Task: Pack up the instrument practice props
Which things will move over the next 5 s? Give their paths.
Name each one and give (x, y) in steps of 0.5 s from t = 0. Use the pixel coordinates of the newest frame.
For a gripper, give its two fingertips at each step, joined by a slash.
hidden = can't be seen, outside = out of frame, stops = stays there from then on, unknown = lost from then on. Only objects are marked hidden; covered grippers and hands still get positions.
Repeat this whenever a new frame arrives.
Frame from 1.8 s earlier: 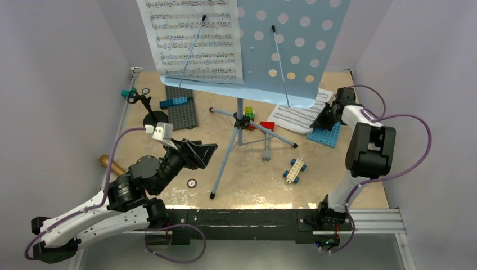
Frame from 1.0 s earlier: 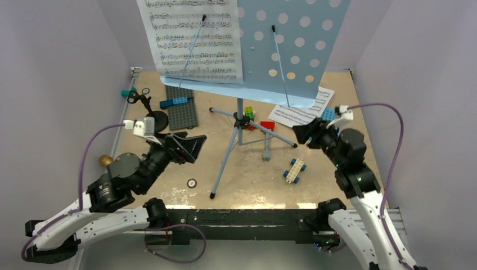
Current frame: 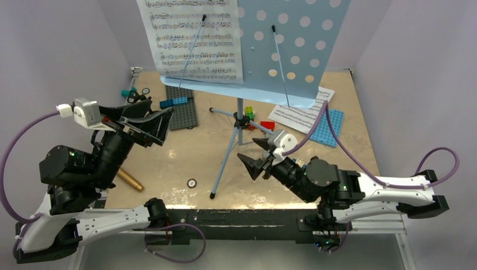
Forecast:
sheet music page: (195, 37) (195, 37) (195, 37) (195, 37) (194, 37) (194, 37) (192, 39) (191, 41) (190, 42) (199, 43) (232, 48)
robot's left gripper: (153, 99)/(174, 107) (155, 71)/(182, 86) (170, 53)/(202, 70) (190, 42)/(212, 51) (181, 39)/(194, 43) (184, 41)/(198, 46) (195, 46)/(195, 46) (198, 53)/(198, 53) (197, 55)/(198, 55) (197, 56)/(197, 56) (191, 55)/(192, 56)
robot's right gripper: (238, 153)/(252, 138) (228, 94)/(257, 80) (225, 89)/(256, 79) (221, 88)/(252, 78) (229, 86)/(260, 76) (228, 87)/(259, 77) (230, 88)/(261, 77) (231, 86)/(262, 75) (213, 78)/(242, 66) (227, 71)/(229, 70) (260, 83)/(260, 83)

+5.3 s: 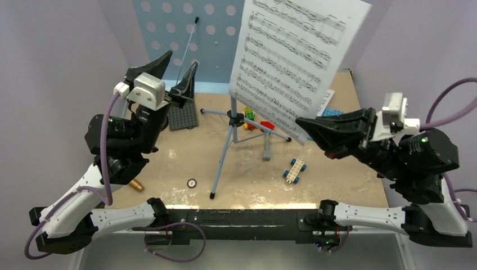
sheet music page: (293, 59) (221, 156) (254, 169) (300, 124) hidden (300, 97) (301, 101) stops
robot's left gripper: (173, 50)/(196, 61) (122, 60)/(159, 72) (113, 80)/(145, 87) (124, 84)/(152, 90) (143, 115)/(164, 119) (155, 135)/(173, 136) (161, 142)/(179, 142) (162, 146)/(181, 144) (159, 155)/(178, 149) (168, 162)/(190, 154) (168, 163)/(188, 154)
robot's right gripper: (294, 116)/(294, 116) (266, 175)/(266, 175) (296, 154)/(296, 154) (322, 124)/(322, 124) (307, 74)/(307, 74) (310, 99)/(310, 99) (310, 105)/(312, 107) (307, 87)/(322, 98) (288, 135)/(306, 137) (287, 151)/(306, 149) (284, 140)/(307, 134)

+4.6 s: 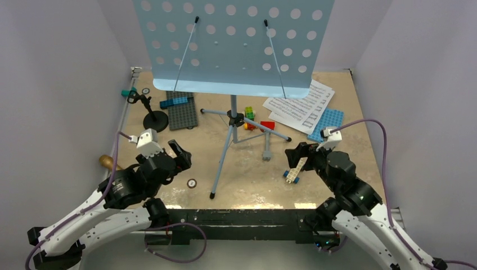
light blue music stand: (233, 67) (233, 67) (233, 67) (233, 67) (233, 67) (233, 67) (228, 69) (222, 72) (216, 73) (213, 73) (208, 73)
robot's left gripper: (168, 162)/(190, 154) (168, 163)/(188, 155) (192, 141)/(212, 146) (218, 95)/(238, 108) (232, 84)/(247, 94) (236, 79)/(240, 82) (231, 83)/(236, 86) (226, 87)/(230, 90) (221, 87)/(225, 90) stops
robot's right gripper: (286, 150)/(307, 147) (282, 143)/(305, 136) (267, 150)/(288, 142) (267, 149)/(288, 141) (267, 149)/(288, 141) (267, 150)/(287, 141) (264, 139)/(282, 134) (237, 139)/(248, 139) (224, 126)/(230, 128) (221, 133)/(227, 135) (221, 133)/(221, 133)

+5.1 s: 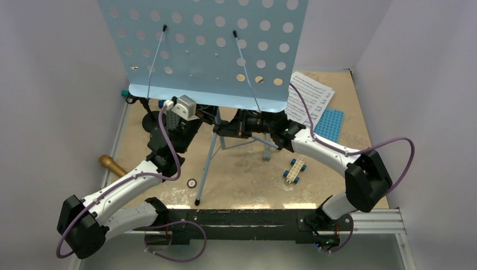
light blue music stand: (208, 73) (213, 72) (215, 71) (224, 72) (224, 72) (224, 73) (223, 74) (224, 75) (225, 74) (227, 73) (231, 72)
robot's left gripper: (218, 88)/(222, 91) (220, 88)/(225, 91) (221, 86)/(225, 88) (227, 88)/(232, 91) (228, 88)/(232, 91) (228, 89)/(232, 91) (227, 90)/(232, 93) (226, 90)/(231, 93) (230, 91)/(234, 94) (232, 89)/(237, 92) (235, 91)/(239, 94)
robot's right gripper: (221, 133)/(221, 133) (225, 130)/(226, 129) (228, 125)/(229, 124) (244, 137)/(258, 127) (236, 151)/(248, 149) (227, 129)/(231, 136) (226, 129)/(228, 134) (227, 130)/(229, 132) (231, 132)/(233, 132) (234, 129)/(236, 127) (239, 130)/(244, 122)

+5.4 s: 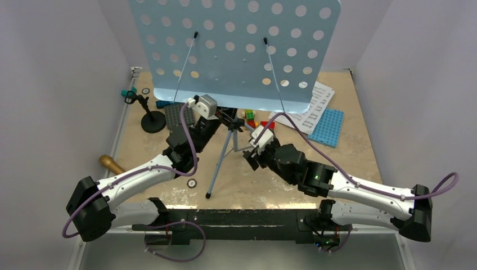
light blue music stand: (235, 74) (233, 76) (231, 79) (229, 81) (228, 82) (230, 81) (231, 80) (232, 79) (232, 79) (215, 78) (223, 79)
robot's left gripper: (237, 93)/(242, 96) (238, 96)/(242, 99) (236, 100)/(240, 103) (234, 103)/(239, 106) (234, 104)/(239, 107) (233, 105)/(241, 111) (232, 110)/(243, 118) (227, 121)/(239, 130) (221, 131)/(233, 139) (216, 136)/(228, 145) (216, 138)/(228, 145)
robot's right gripper: (244, 150)/(257, 137) (241, 153)/(252, 150) (236, 136)/(241, 141) (234, 131)/(236, 136) (235, 132)/(237, 132) (247, 132)/(256, 129) (252, 131)/(263, 126) (266, 138)/(278, 133) (262, 131)/(274, 119) (247, 113)/(259, 98) (252, 125)/(263, 109)

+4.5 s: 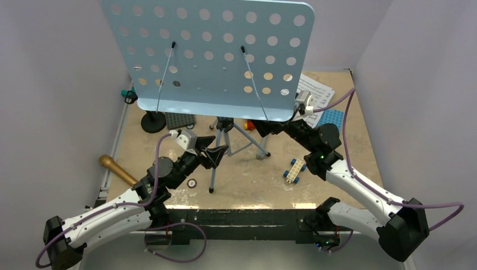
light blue music stand: (213, 78) (224, 79) (224, 79) (224, 79) (224, 79) (224, 79) (223, 79) (225, 74) (234, 81) (239, 89) (241, 94)
robot's left gripper: (216, 137)/(228, 145) (216, 138)/(228, 145) (215, 137)/(228, 144) (217, 138)/(229, 146) (220, 142)/(231, 150) (218, 142)/(230, 150) (215, 142)/(226, 150) (211, 144)/(223, 151) (202, 140)/(220, 147) (210, 142)/(229, 151) (222, 143)/(238, 155)
robot's right gripper: (247, 114)/(258, 98) (252, 127)/(263, 111) (253, 129)/(262, 118) (245, 112)/(248, 97) (235, 113)/(235, 99) (225, 113)/(223, 97) (216, 115)/(214, 109) (213, 113)/(212, 108) (217, 116)/(216, 112) (221, 123)/(221, 119) (230, 128)/(230, 124)

